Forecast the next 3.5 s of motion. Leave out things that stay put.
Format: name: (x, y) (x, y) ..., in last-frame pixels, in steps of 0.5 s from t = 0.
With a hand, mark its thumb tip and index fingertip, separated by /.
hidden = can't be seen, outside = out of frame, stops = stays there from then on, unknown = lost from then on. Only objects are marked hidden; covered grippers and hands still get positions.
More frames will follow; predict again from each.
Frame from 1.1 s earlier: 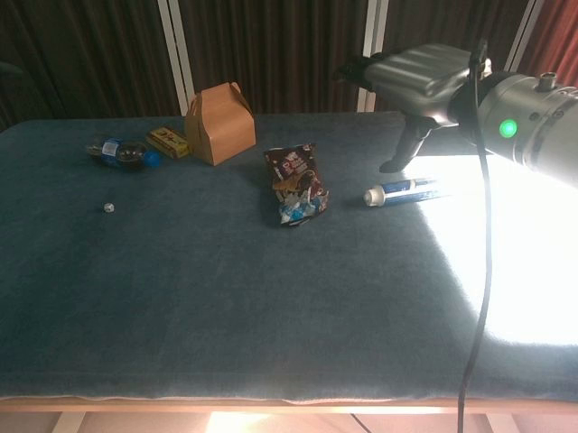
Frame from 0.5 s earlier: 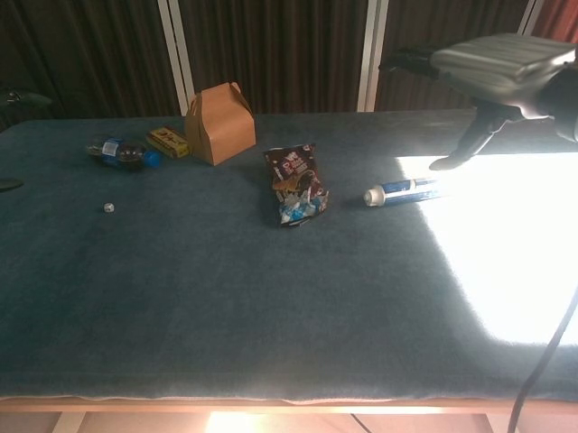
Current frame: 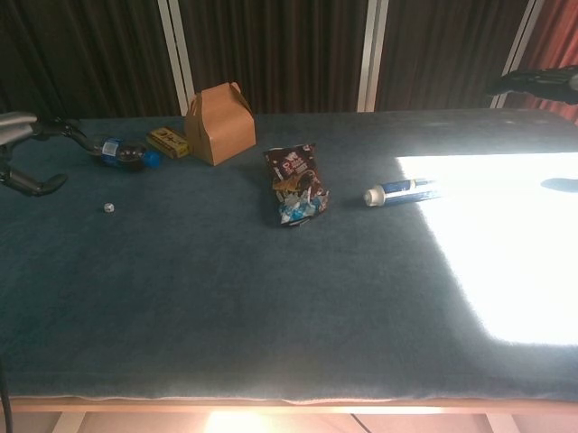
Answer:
left robot hand: (67, 177)/(100, 153) (79, 203)/(102, 182) (88, 215)/(112, 196) (88, 221)/(112, 204) (88, 222)/(112, 205) (86, 223)/(110, 206) (89, 227)/(114, 209) (96, 224)/(126, 198)
right robot hand: (555, 176)/(488, 92) (562, 196)/(488, 120) (553, 206)/(477, 135) (553, 209)/(477, 138) (554, 211)/(478, 142) (555, 212)/(479, 142) (557, 211)/(482, 141) (562, 211)/(486, 140)

